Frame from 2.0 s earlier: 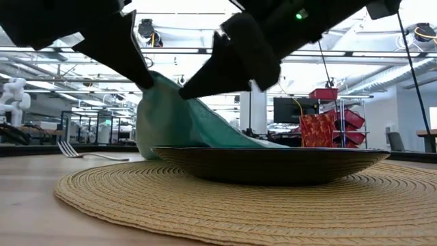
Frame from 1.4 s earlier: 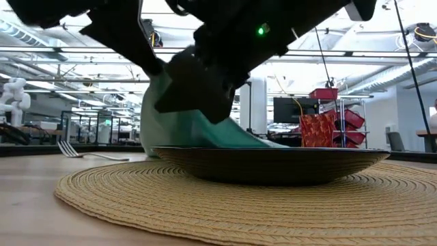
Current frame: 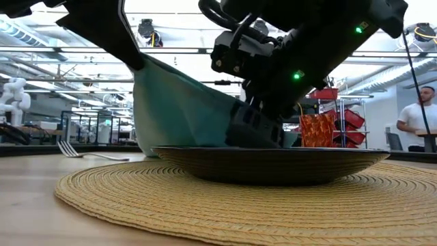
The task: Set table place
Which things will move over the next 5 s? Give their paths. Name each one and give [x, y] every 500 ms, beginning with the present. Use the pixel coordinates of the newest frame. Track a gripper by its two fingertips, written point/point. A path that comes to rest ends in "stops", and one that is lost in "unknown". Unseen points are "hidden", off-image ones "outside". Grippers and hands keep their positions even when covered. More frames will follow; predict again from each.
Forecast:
teal cloth napkin: [195, 118] [195, 117] [196, 115] [201, 111] [208, 103] [202, 106] [196, 114] [194, 121] [194, 125] [195, 129] [195, 131]
robot's left gripper: [141, 66]/[141, 66] [137, 67]/[137, 67] [133, 67]/[133, 67] [132, 67]/[132, 67] [152, 68]/[152, 68] [162, 58]/[162, 58] [146, 82]/[146, 82] [148, 86]/[148, 86] [153, 97]/[153, 97] [151, 117]/[151, 117] [153, 121]/[153, 121]
robot's right gripper: [229, 143]/[234, 131] [244, 138]/[248, 126] [253, 135]/[256, 123] [258, 112]/[258, 111] [252, 74]/[252, 74] [240, 83]/[240, 83] [229, 94]/[229, 94] [220, 99]/[220, 99] [220, 104]/[220, 104] [219, 106]/[219, 106] [214, 110]/[214, 110]

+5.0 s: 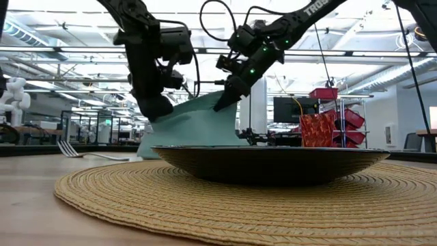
teal cloth napkin: [195, 131] [188, 133] [187, 135] [184, 141] [180, 148] stops
robot's left gripper: [153, 121]/[153, 121] [153, 119]/[153, 119] [149, 130]/[149, 130] [152, 129]/[155, 130] [137, 138]/[139, 138] [138, 130]/[139, 134] [155, 137]/[156, 141] [149, 135]/[150, 138] [148, 135]/[148, 139] [147, 148]/[147, 154] [151, 147]/[151, 152]
robot's right gripper: [214, 110]/[214, 110] [204, 112]/[204, 112] [208, 117]/[208, 117] [208, 117]/[211, 118] [228, 114]/[227, 122] [240, 125]/[236, 135] [237, 111]/[231, 124] [268, 145]/[258, 150] [241, 129]/[234, 125] [241, 148]/[236, 142] [235, 149]/[230, 144]

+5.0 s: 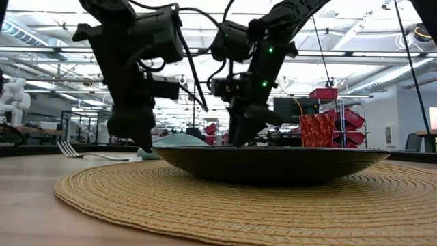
teal cloth napkin: [180, 148] [180, 148] [181, 148] [183, 148] [184, 148] [183, 148] [182, 148] [181, 148] [183, 146] [185, 136] [183, 111]
round woven placemat: [263, 200] [264, 197] [268, 194] stops
robot's left gripper: [151, 147]/[151, 152] [157, 158]/[157, 165] [163, 156]/[163, 162] [170, 154]/[170, 160] [170, 154]/[170, 160] [169, 154]/[169, 160] [169, 153]/[169, 159] [163, 157]/[164, 162] [162, 154]/[162, 154] [166, 115]/[166, 115] [167, 70]/[167, 70]
robot's right gripper: [235, 149]/[230, 144] [232, 161]/[228, 155] [237, 161]/[233, 155] [242, 154]/[237, 150] [238, 155]/[234, 150] [236, 165]/[234, 162] [232, 162]/[232, 162] [231, 162]/[231, 162] [229, 161]/[229, 161] [219, 132]/[219, 132] [226, 83]/[226, 83]

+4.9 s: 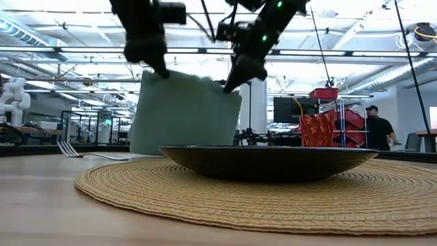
teal cloth napkin: [184, 115] [179, 96] [194, 91] [213, 89] [236, 91] [255, 97] [259, 104] [254, 109] [233, 123] [219, 129] [211, 131]
robot's left gripper: [166, 79]/[166, 79] [174, 40]/[174, 40] [183, 30]/[183, 30] [218, 27]/[218, 27] [240, 20]/[240, 20] [258, 41]/[258, 41] [249, 56]/[249, 56] [253, 61]/[253, 61] [226, 93]/[226, 93] [201, 103]/[201, 103] [191, 95]/[191, 95]
robot's right gripper: [224, 92]/[224, 92] [230, 70]/[230, 70] [236, 50]/[236, 50] [241, 55]/[242, 55] [244, 59]/[244, 59] [249, 69]/[249, 69] [244, 70]/[244, 70] [240, 71]/[240, 71] [227, 93]/[227, 93] [225, 99]/[225, 99] [217, 94]/[217, 94]

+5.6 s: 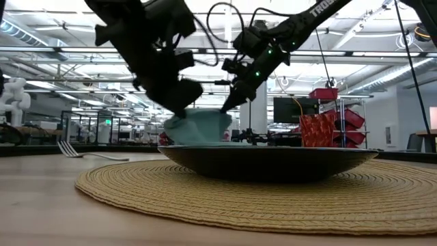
teal cloth napkin: [201, 133] [210, 136] [220, 140] [231, 139] [236, 138] [236, 139] [220, 143] [203, 144] [187, 144] stops
robot's left gripper: [185, 116]/[185, 116] [208, 112]/[208, 112] [228, 132]/[228, 132] [249, 125]/[250, 125] [253, 121]/[260, 115] [228, 138]/[235, 135] [201, 151]/[207, 151] [165, 162]/[168, 166] [172, 101]/[175, 99] [133, 74]/[136, 67] [121, 48]/[119, 35]
robot's right gripper: [220, 112]/[220, 112] [223, 127]/[223, 127] [237, 136]/[237, 136] [247, 139]/[247, 139] [248, 140]/[248, 140] [248, 144]/[248, 144] [230, 154]/[230, 154] [213, 152]/[213, 152] [206, 129]/[206, 129] [191, 121]/[191, 121] [182, 145]/[182, 145]

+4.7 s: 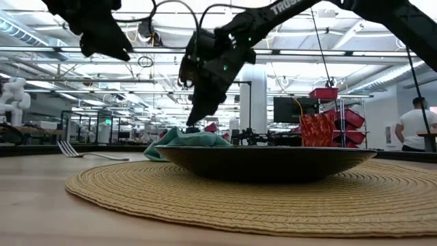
robot's left gripper: [130, 61]/[131, 51] [118, 37]/[115, 23] outside outside outside outside outside outside stops
robot's right gripper: [188, 125]/[188, 125] [163, 123]/[163, 123] [124, 109]/[126, 112] [90, 137]/[94, 139] [114, 161]/[115, 161] [102, 149]/[104, 150] [102, 130]/[106, 136] [115, 133]/[119, 135] [128, 145]/[132, 144] [143, 156]/[146, 155] [153, 162]/[155, 160]

